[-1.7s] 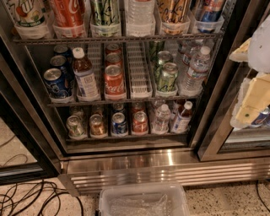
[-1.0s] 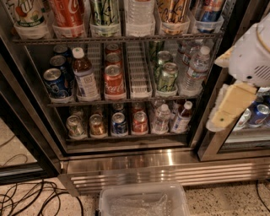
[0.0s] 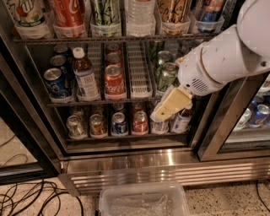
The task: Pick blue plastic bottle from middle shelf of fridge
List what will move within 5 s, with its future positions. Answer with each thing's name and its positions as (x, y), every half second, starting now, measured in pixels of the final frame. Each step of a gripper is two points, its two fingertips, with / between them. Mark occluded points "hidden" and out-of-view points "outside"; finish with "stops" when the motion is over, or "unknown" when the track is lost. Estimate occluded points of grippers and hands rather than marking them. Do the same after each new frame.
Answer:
robot gripper with yellow fingers: (154, 119)/(176, 62) (147, 121)/(172, 65) (140, 122)/(168, 69) (117, 114)/(153, 65) (92, 97)/(132, 50) (88, 98)/(129, 51) (81, 109)/(127, 63) (77, 125)/(129, 82) (74, 131)/(130, 89) (68, 128)/(125, 88) (58, 118)/(117, 79)

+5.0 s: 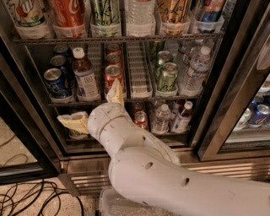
robot gripper with yellow fingers: (58, 118)/(117, 79) (49, 107)/(109, 74) (48, 100)/(109, 71) (50, 97)/(111, 71) (48, 99)/(109, 77) (48, 97)/(109, 82) (49, 95)/(110, 82) (51, 92)/(109, 81) (53, 89)/(105, 81) (54, 88)/(104, 82) (58, 86)/(103, 81)

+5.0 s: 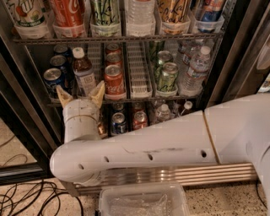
plastic tea bottle with blue label: (85, 76) (85, 76) (85, 76) (85, 76) (85, 76) (84, 76) (82, 75) (80, 75) (80, 74) (79, 74) (78, 73)
robot gripper with yellow fingers: (58, 86)/(103, 81) (61, 85)/(101, 80) (64, 83)/(100, 78) (66, 81)/(100, 76) (67, 78)/(100, 73) (67, 75)/(99, 71) (67, 74)/(97, 70) (68, 74)/(95, 70) (68, 74)/(94, 70) (67, 73)/(92, 68) (66, 73)/(91, 67)

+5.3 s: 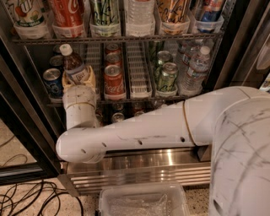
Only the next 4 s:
plastic tea bottle with blue label: (77, 73) (76, 75) (77, 76) (73, 74) (70, 70) (71, 73) (72, 75) (87, 80) (108, 89)
robot gripper with yellow fingers: (65, 72)/(90, 66) (64, 74)/(89, 66) (63, 75)/(89, 66) (58, 75)/(86, 64) (54, 71)/(85, 62) (55, 72)/(86, 64) (55, 73)/(86, 67) (72, 77)/(102, 72) (92, 85)/(122, 82)

